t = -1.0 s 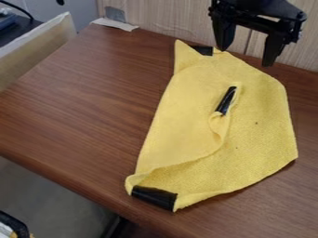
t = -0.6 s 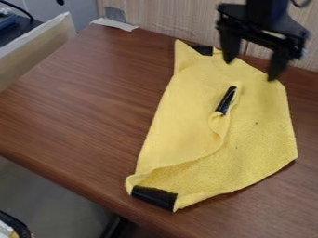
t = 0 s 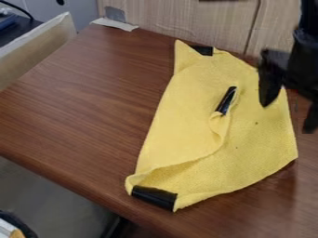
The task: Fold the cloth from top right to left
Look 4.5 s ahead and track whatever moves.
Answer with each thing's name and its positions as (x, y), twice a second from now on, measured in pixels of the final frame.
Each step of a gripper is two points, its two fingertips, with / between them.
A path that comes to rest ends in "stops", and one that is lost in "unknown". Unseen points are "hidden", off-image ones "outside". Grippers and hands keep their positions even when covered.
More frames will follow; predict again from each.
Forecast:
yellow cloth with black tape: (215, 128) (216, 129) (223, 132) (222, 131) (216, 128) (211, 125) (208, 125) stops
black robot gripper: (264, 106)/(307, 133) (267, 136)/(304, 162) (278, 143)/(299, 160) (269, 127)/(282, 135) (247, 95)/(260, 99) (219, 74)/(232, 76) (186, 96)/(198, 98) (181, 107)/(196, 110) (176, 101)/(206, 110) (178, 84)/(216, 98)

